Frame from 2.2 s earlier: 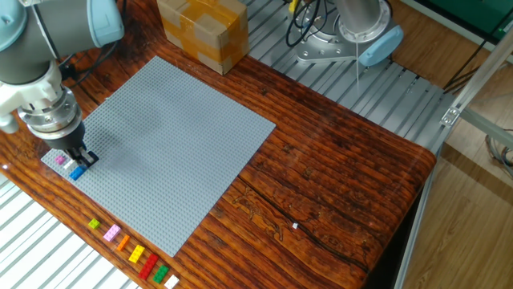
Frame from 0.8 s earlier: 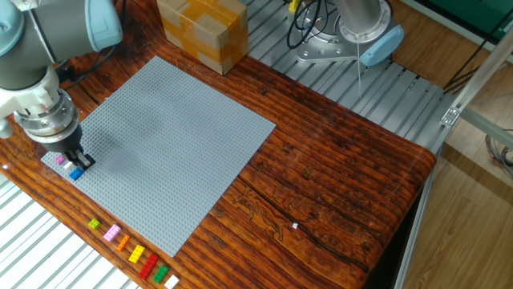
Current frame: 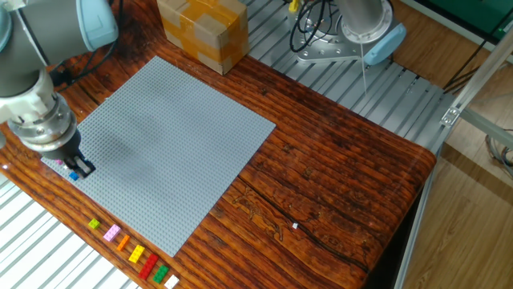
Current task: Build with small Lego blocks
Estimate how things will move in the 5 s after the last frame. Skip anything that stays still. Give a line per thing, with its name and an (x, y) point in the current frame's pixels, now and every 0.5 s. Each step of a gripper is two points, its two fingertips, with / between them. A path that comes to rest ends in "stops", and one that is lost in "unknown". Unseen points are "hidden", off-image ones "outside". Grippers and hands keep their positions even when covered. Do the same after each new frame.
gripper: (86, 175)/(79, 169) (89, 192)/(80, 184) (91, 206)/(80, 197) (91, 221)/(81, 211) (91, 229)/(80, 219) (93, 233)/(83, 224) (96, 234)/(86, 225) (96, 230)/(86, 221) stops

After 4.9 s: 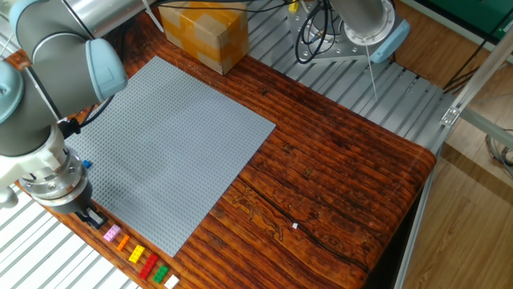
lime green Lego brick: hidden (94, 224) (94, 224) hidden hidden hidden hidden hidden (87, 170) stops
gripper: (98, 228)/(88, 219) (99, 227)/(89, 219) (99, 227)/(91, 219) (97, 224)/(95, 222) (93, 222)/(93, 222) (79, 210)/(79, 209) (69, 187)/(68, 186) (80, 172)/(80, 172) (87, 171)/(87, 170) (90, 171)/(90, 171) (92, 171)/(91, 171)

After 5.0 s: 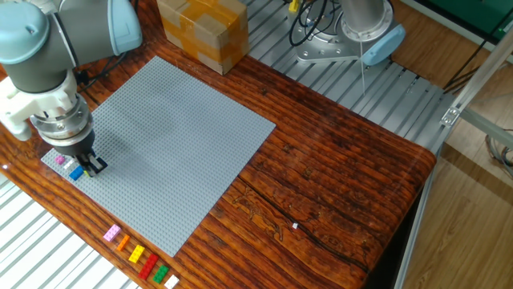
lime green Lego brick: (89, 171) (92, 173) (92, 176) (91, 177) (90, 179) (88, 180) (87, 183) (87, 184) (87, 184) (87, 184) (77, 187)
gripper: (91, 171)/(91, 171) (95, 173)/(94, 172) (95, 176)/(95, 176) (94, 177)/(94, 177) (93, 179)/(92, 179) (90, 181)/(90, 181) (90, 182)/(90, 182) (87, 187)/(86, 187) (84, 186)/(84, 186) (81, 188)/(81, 188) (80, 189)/(80, 189)

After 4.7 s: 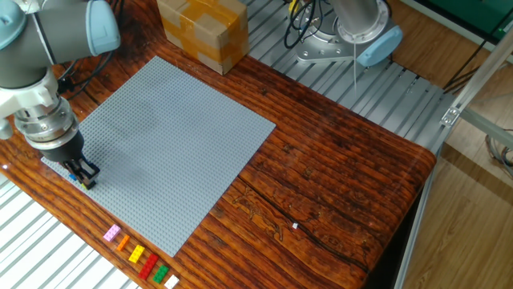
lime green Lego brick: (87, 184) (71, 189) (76, 184) hidden hidden hidden (89, 171) stops
gripper: (81, 190)/(80, 190) (78, 188)/(78, 188) (79, 183)/(79, 183) (76, 179)/(75, 179) (79, 174)/(78, 173) (87, 171)/(87, 171) (91, 172)/(91, 172) stops

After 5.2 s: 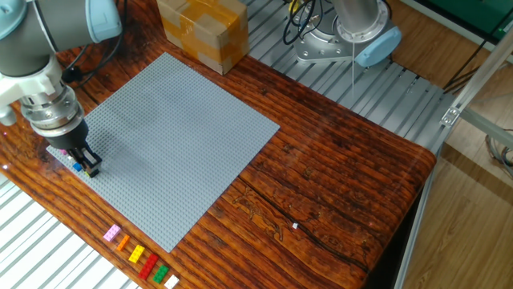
lime green Lego brick: (91, 172) (91, 172) (91, 172) (83, 165) stops
gripper: (91, 174)/(88, 172) (87, 170)/(87, 169) (91, 170)/(84, 163) (93, 172)/(79, 161) (92, 170)/(80, 160) (90, 165)/(80, 156) (84, 158)/(83, 157) (81, 160)/(81, 160) (78, 167)/(77, 166) (78, 167)/(78, 166) (80, 163)/(79, 162)

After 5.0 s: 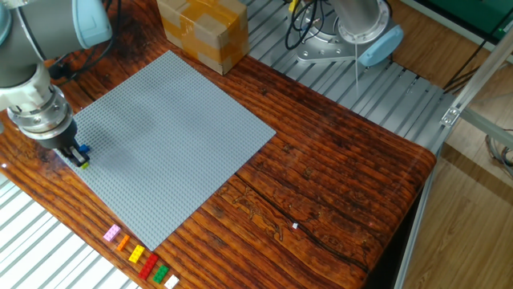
gripper: (80, 163)/(79, 163) (80, 164)/(80, 163) (80, 170)/(80, 169) (82, 168)/(82, 168) (72, 154)/(72, 154) (70, 149)/(69, 149) (69, 152)/(69, 152) (70, 156)/(69, 156) (71, 156)/(71, 156) stops

